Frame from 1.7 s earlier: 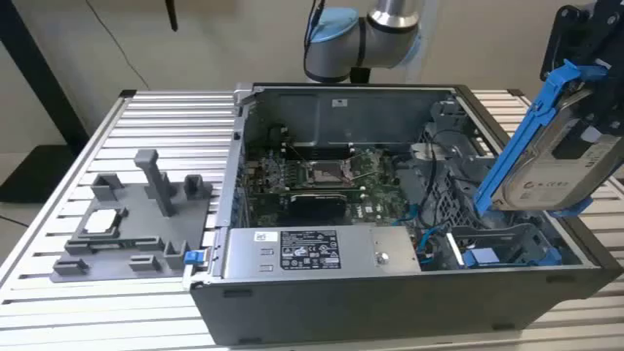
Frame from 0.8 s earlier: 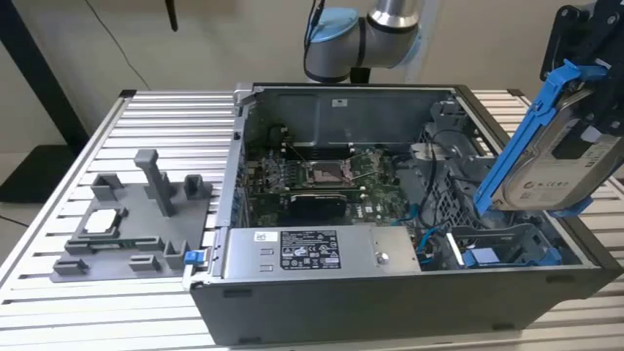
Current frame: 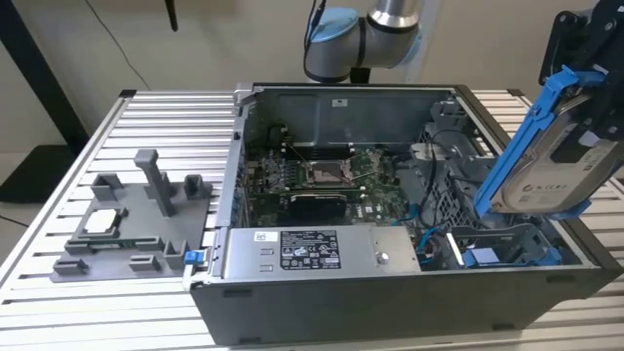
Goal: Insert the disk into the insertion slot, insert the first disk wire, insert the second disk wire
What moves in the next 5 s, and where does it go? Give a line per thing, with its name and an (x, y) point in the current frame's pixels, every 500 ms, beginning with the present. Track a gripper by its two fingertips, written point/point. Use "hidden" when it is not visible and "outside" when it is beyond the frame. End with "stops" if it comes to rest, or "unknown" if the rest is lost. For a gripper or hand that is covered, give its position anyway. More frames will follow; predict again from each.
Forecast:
hard disk in blue caddy: (556, 153) (553, 158) (550, 163) (550, 164) (549, 165) (547, 167) (546, 169) (545, 171) (543, 173) (541, 175) (536, 182)
gripper: (552, 150)/(552, 150) (549, 156)/(549, 156) (546, 160)/(546, 160) (546, 160)/(546, 160) (544, 162)/(544, 162) (544, 163)/(544, 163) (542, 165)/(542, 165) (539, 169)/(539, 169) (538, 170)/(538, 170) (537, 171)/(537, 171) (532, 178)/(532, 178)

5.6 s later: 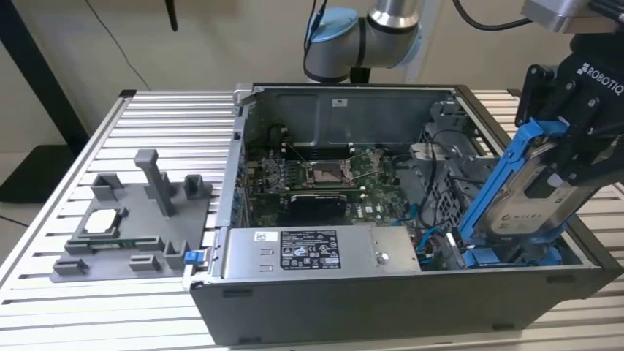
hard disk in blue caddy: (531, 189) (527, 193) (524, 196) (521, 198) (518, 202) (516, 205) (512, 210) (510, 214) (505, 221) (499, 229) (493, 238)
gripper: (527, 185)/(527, 185) (524, 190)/(524, 190) (520, 193)/(520, 193) (516, 195)/(516, 195) (513, 199)/(513, 199) (511, 204)/(511, 204) (508, 209)/(508, 209) (506, 211)/(506, 211) (506, 211)/(506, 211) (494, 175)/(536, 234) (500, 164)/(545, 224)

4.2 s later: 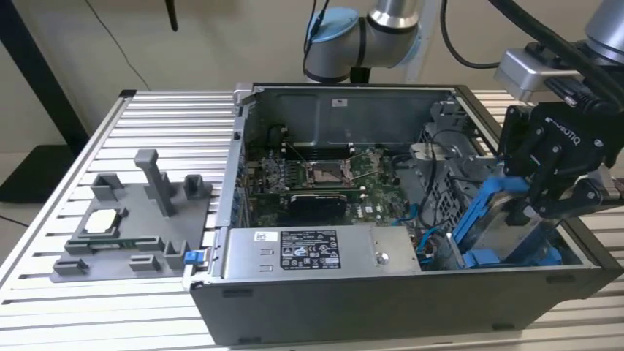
hard disk in blue caddy: (503, 224) (497, 233) (491, 241) (486, 248) stops
gripper: (494, 176)/(535, 236) (496, 171)/(539, 231) (503, 160)/(548, 220) (505, 155)/(552, 215) (505, 155)/(552, 215) (505, 155)/(552, 215) (504, 154)/(550, 213) (500, 151)/(544, 209) (498, 155)/(540, 213) (497, 160)/(538, 218) (495, 165)/(536, 223)

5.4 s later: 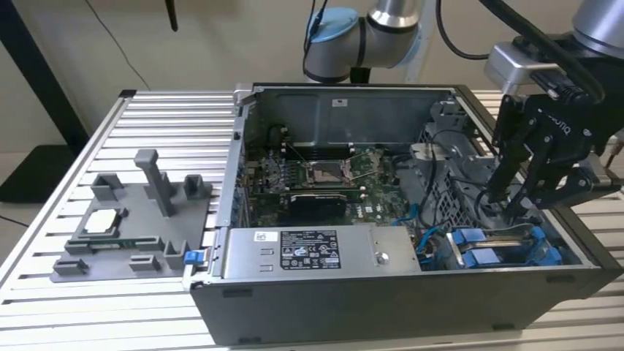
gripper: (491, 166)/(531, 224) (487, 164)/(525, 222) (486, 162)/(522, 220) (487, 162)/(524, 220) (487, 162)/(525, 220) (487, 161)/(523, 219) (497, 193)/(497, 193) stops

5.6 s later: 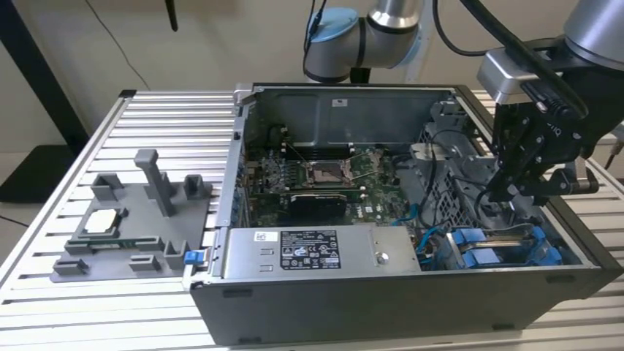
black disk wire: (484, 186) (485, 186) (486, 186) (489, 187) (492, 189) (494, 190) stops
gripper: (497, 194)/(497, 194) (498, 194)/(498, 194) (502, 195)/(502, 195) (508, 198)/(508, 198) (514, 202)/(514, 202) (516, 206)/(516, 206) (515, 209)/(515, 209) (515, 209)/(515, 209) (514, 211)/(514, 211) (514, 213)/(514, 213) (515, 216)/(515, 216)

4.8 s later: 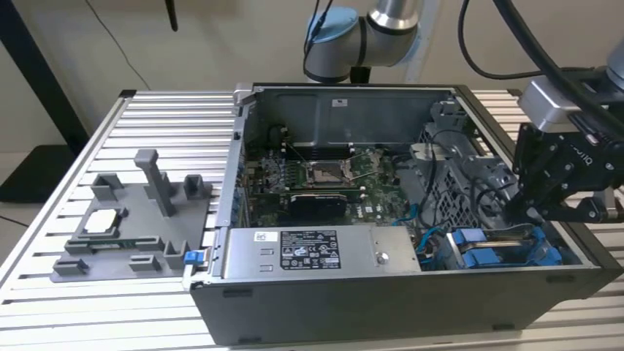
gripper: (514, 215)/(514, 215) (516, 217)/(516, 217) (516, 220)/(516, 220) (516, 222)/(516, 222) (515, 224)/(515, 224) stops

